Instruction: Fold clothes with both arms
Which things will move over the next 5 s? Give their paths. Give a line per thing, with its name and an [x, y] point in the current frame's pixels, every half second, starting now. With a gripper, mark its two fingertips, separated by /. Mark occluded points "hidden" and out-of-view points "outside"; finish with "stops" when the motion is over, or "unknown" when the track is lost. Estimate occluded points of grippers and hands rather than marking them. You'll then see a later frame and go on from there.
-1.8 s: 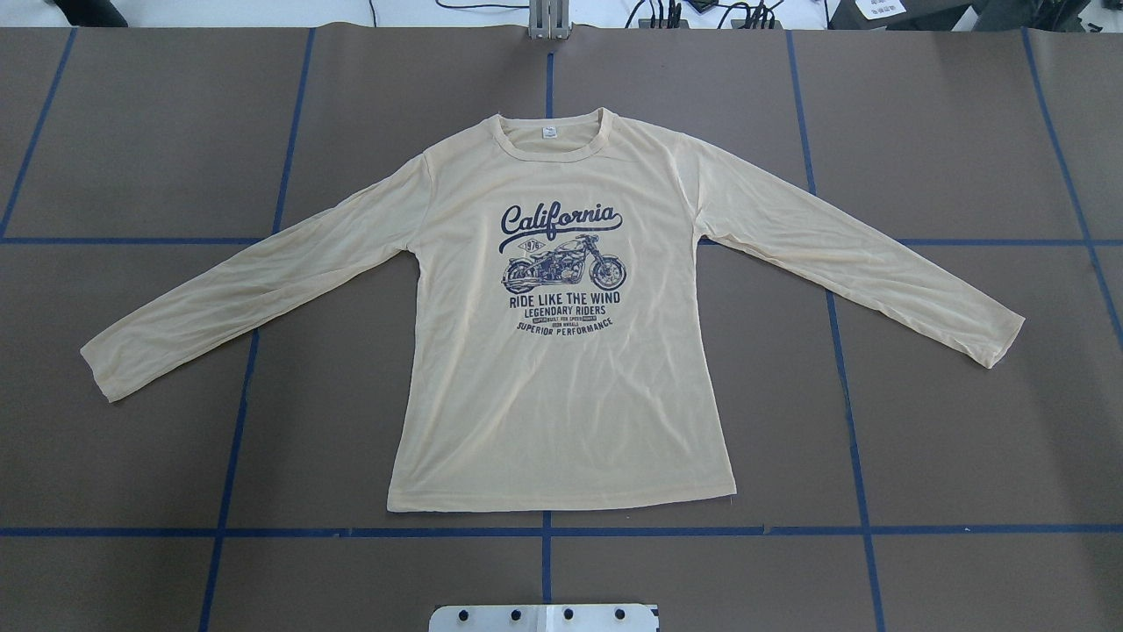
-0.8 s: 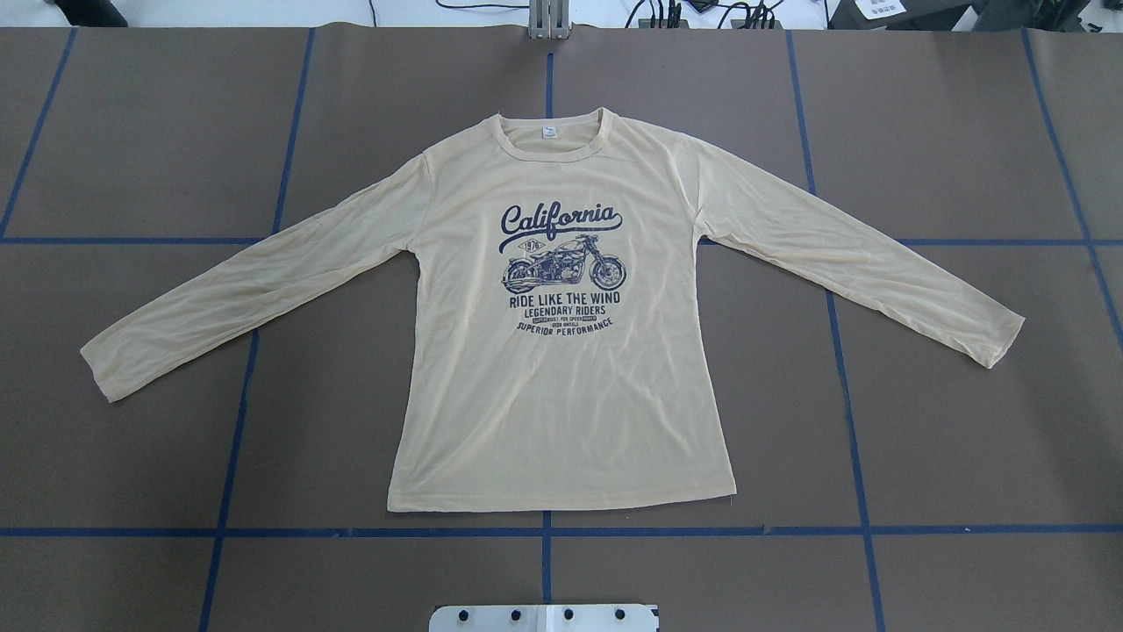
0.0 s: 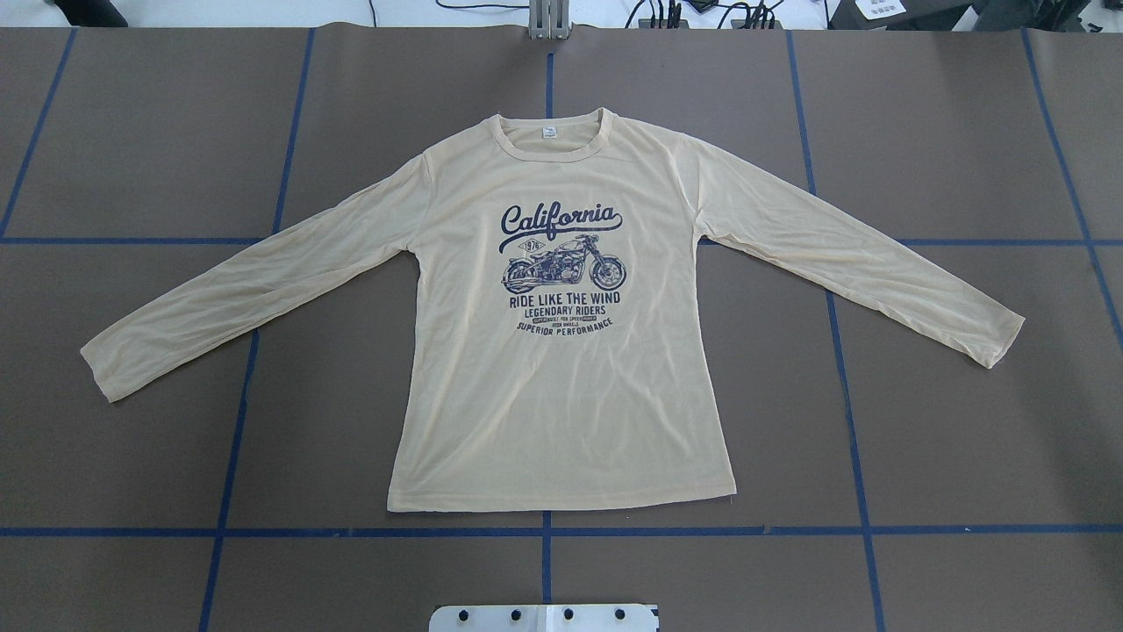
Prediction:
cream long-sleeve printed shirt: [556, 309] [556, 309] [556, 309] [556, 309] [556, 309] [556, 309] [556, 309] [556, 308] [549, 308] [539, 308] [529, 309]
robot's right gripper: outside [1074, 247]/outside [1014, 276]/[1071, 273] [991, 308]/[1044, 304] [991, 322]/[1036, 317] [991, 322]/[1026, 319] [1004, 321]/[1011, 321] [1001, 303]/[1002, 302] [960, 238]/[961, 238] [796, 156]/[797, 156] [608, 146]/[609, 147]

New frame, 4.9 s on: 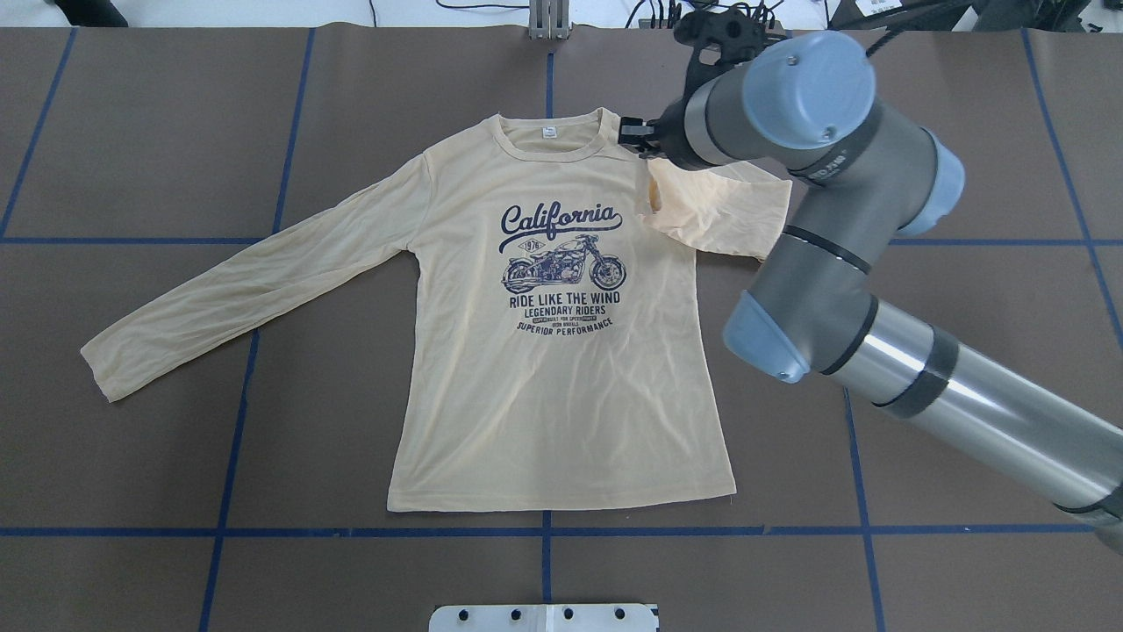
robot's left gripper: outside outside outside outside outside outside outside/[45, 243] [43, 279]/[98, 291] [71, 312]/[117, 322] [74, 332]/[115, 341] [78, 343]/[113, 351]
robot's right gripper: [636, 150]/[637, 150] [469, 138]/[471, 138] [422, 169]/[423, 170] [379, 156]/[414, 166] [400, 123]/[468, 142] [565, 147]/[634, 153] [788, 180]/[864, 169] [1002, 206]/[1074, 186] [1053, 214]/[1121, 192] stops

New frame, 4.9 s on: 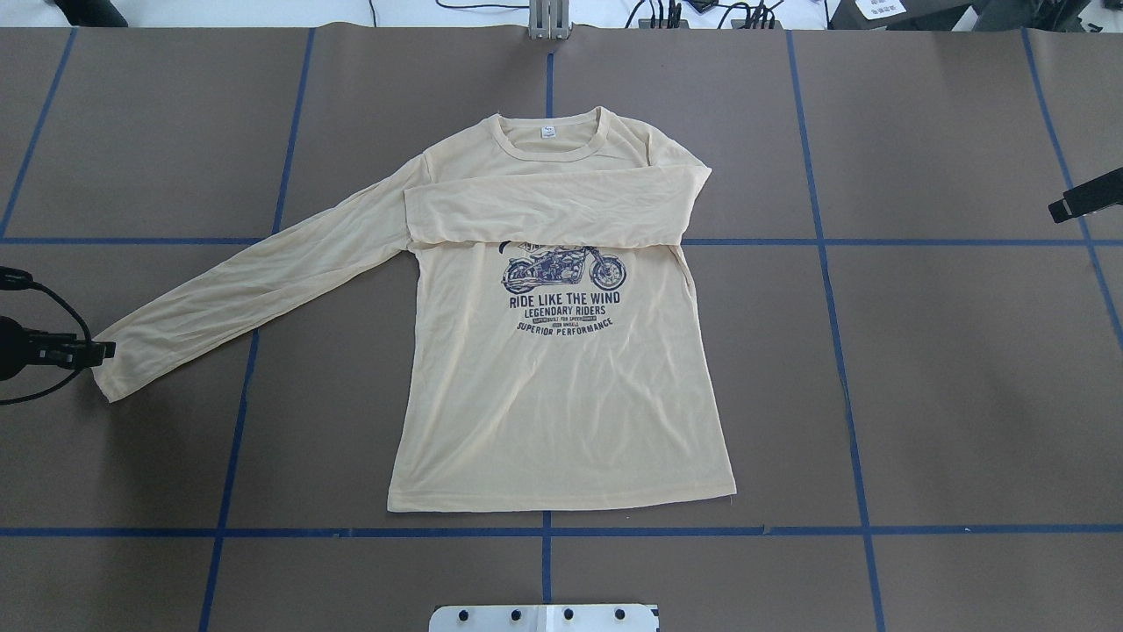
cream long-sleeve printed shirt: [516, 312] [516, 312] [516, 312] [518, 312] [526, 311] [539, 311] [547, 311] stops
robot's left gripper: [77, 342]/[114, 350] [81, 346]/[110, 352] [94, 348]/[101, 349] [111, 343]/[112, 343] [170, 289]/[171, 290] [322, 198]/[323, 198] [490, 144]/[492, 144] [624, 137]/[626, 136] [669, 179]/[670, 179] [676, 188]/[704, 171] [660, 192]/[725, 162]

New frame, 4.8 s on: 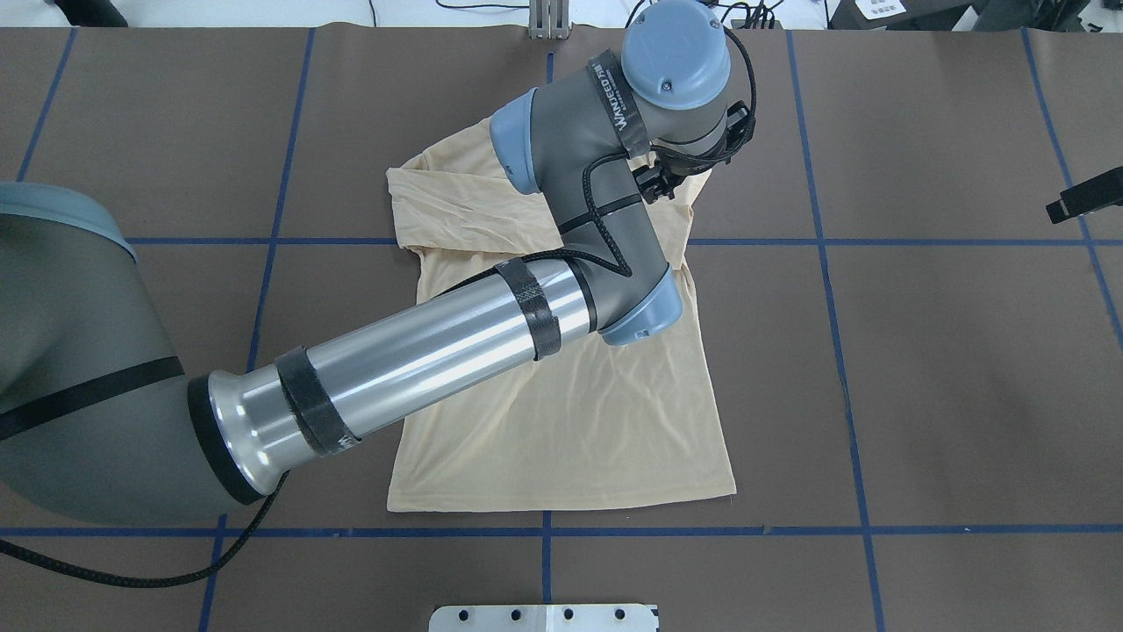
robot's left gripper: [671, 189]/[725, 157] [607, 212]/[674, 194] [464, 262]/[531, 258] [391, 344]/[458, 346] [377, 435]/[442, 438] [384, 485]/[441, 485] [382, 492]/[429, 492] [384, 494]/[421, 494] [392, 496]/[415, 495] stops
robot's right gripper: [1052, 214]/[1121, 194] [1029, 201]/[1098, 189] [919, 232]/[987, 231] [798, 315]/[868, 321] [758, 400]/[829, 405] [754, 411]/[826, 415] stops

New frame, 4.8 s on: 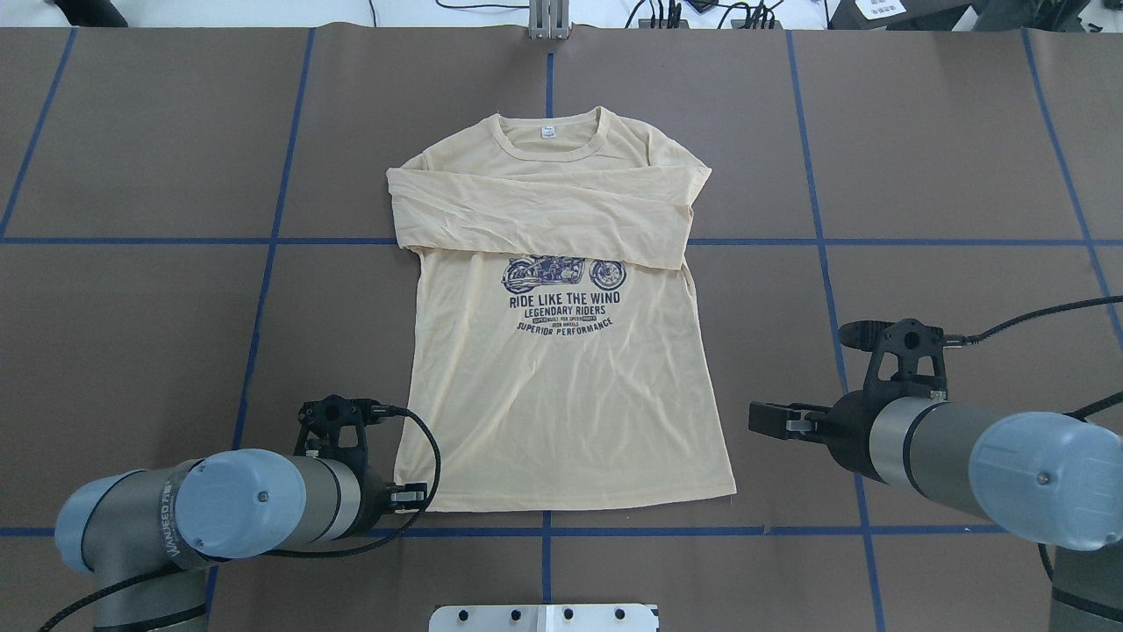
robot's right gripper: [754, 412]/[826, 416] [754, 413]/[825, 417] [749, 422]/[820, 425] [723, 458]/[792, 460] [695, 483]/[748, 485] [698, 489]/[741, 490] [703, 475]/[746, 476] [709, 474]/[744, 474] [710, 477]/[738, 477] [711, 479]/[734, 479] [720, 478]/[721, 478]

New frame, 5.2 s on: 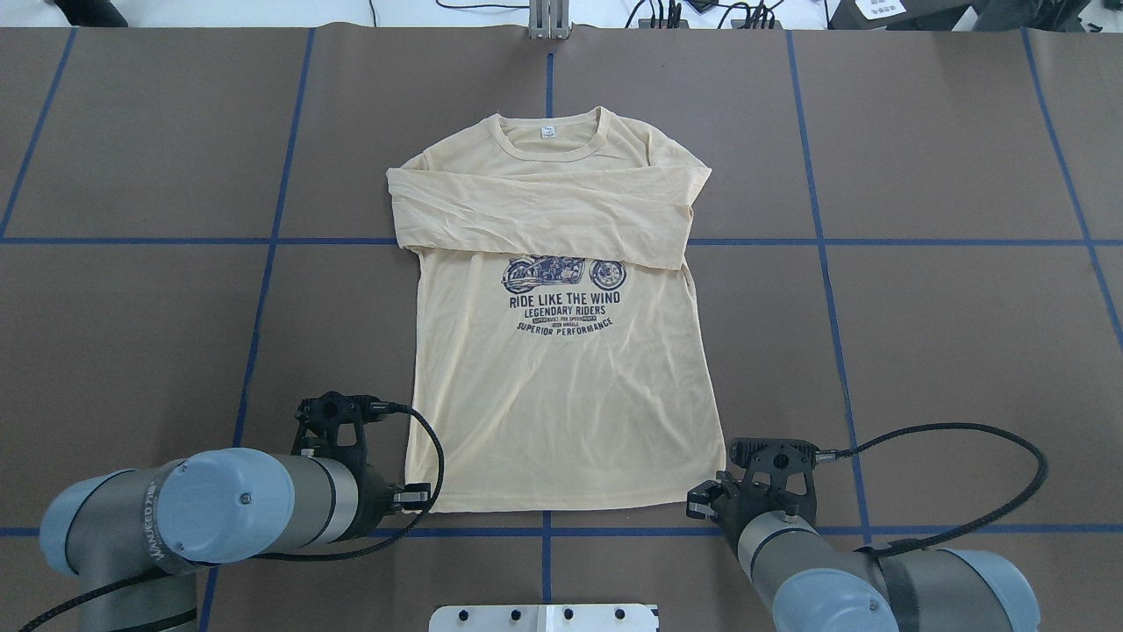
cream long-sleeve printed shirt: [555, 314] [550, 356] [544, 413] [533, 377] [530, 345] [531, 332] [532, 325] stops
robot's left gripper: [410, 496]/[410, 496] [376, 536]/[377, 536] [341, 586]/[342, 586] [373, 491]/[374, 491] [367, 370]/[368, 370] [360, 285]/[361, 285] [384, 253]/[384, 253] [385, 251]/[386, 251] [387, 246]/[390, 246] [356, 232]/[415, 235] [313, 241]/[382, 251]
robot's right gripper: [716, 475]/[717, 475] [736, 506]/[738, 506] [758, 564]/[759, 564] [710, 449]/[711, 449] [687, 327]/[688, 327] [681, 252]/[682, 252] [677, 235]/[679, 235] [671, 233]/[673, 233] [672, 226]/[676, 227] [670, 189]/[720, 199] [748, 164]/[814, 172]

